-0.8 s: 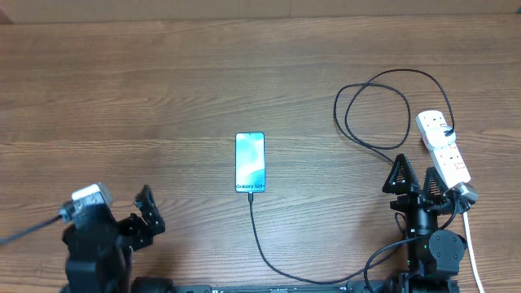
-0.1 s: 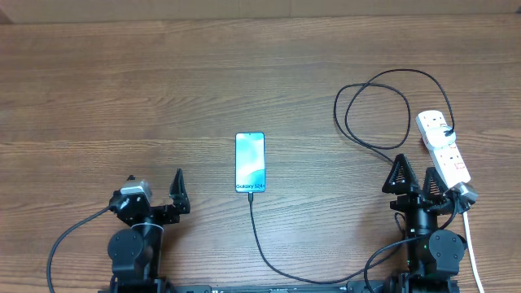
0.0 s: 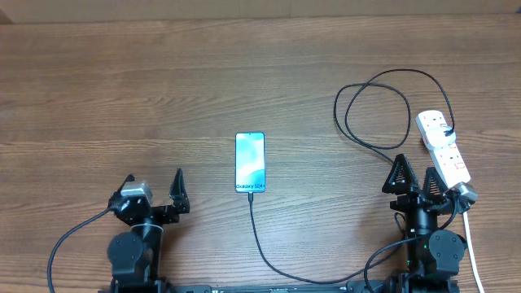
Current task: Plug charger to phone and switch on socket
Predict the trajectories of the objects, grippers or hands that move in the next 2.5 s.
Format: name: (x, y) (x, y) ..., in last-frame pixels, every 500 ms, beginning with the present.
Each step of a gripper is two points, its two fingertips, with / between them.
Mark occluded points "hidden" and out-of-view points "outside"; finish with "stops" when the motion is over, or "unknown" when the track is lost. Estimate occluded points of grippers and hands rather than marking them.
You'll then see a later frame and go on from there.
robot's right gripper: (401, 157)/(429, 169) (401, 157)/(429, 169) (401, 157)/(429, 169) (401, 157)/(429, 169) (379, 162)/(420, 164) (379, 163)/(421, 164)

